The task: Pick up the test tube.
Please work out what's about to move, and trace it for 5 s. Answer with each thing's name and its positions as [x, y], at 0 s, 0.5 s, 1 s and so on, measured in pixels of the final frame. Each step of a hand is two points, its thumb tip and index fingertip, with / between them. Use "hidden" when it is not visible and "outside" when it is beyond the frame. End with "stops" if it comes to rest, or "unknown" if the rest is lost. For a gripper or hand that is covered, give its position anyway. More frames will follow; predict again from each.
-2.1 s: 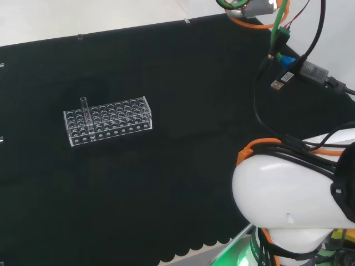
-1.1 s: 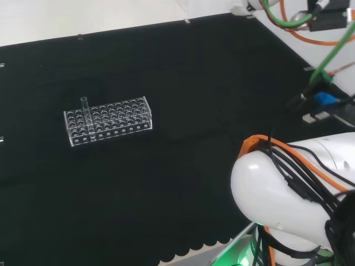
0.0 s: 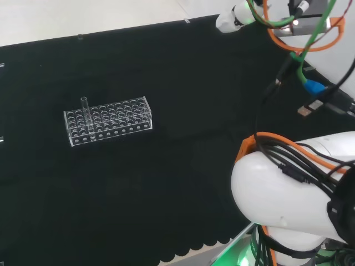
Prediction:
robot hand: [219, 26]/[234, 0] [198, 26]/[212, 0] [175, 21]/[189, 0] [152, 15]/[166, 0] [130, 24]/[142, 1] [107, 35]/[117, 7] [92, 44]/[104, 22] [85, 64]/[96, 42] [78, 83]/[87, 62] [73, 100]/[81, 80] [74, 108]/[80, 86]

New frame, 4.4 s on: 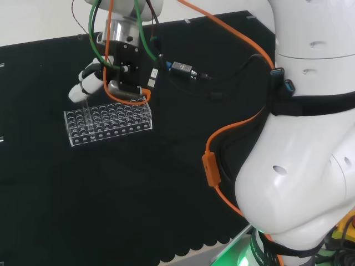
clear test tube: [88, 119] [88, 119] [88, 119] [88, 119] [88, 119] [89, 119] [89, 119] [89, 119] [88, 118] [86, 116] [85, 111]
robot hand: [73, 98]/[81, 78] [74, 106]/[80, 85] [75, 114]/[80, 92] [77, 122]/[79, 99] [79, 118]/[80, 100] [82, 114]/[82, 101] [84, 111]/[83, 102] [87, 114]/[83, 104] [84, 112]/[80, 101] [81, 110]/[78, 99] [80, 105]/[77, 94]

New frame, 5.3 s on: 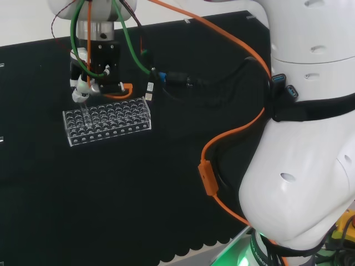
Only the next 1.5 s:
clear test tube: [84, 106] [83, 99] [80, 86] [76, 71]
robot hand: [80, 100]/[77, 89] [80, 92]/[77, 81] [78, 83]/[74, 71] [73, 68]/[70, 57]

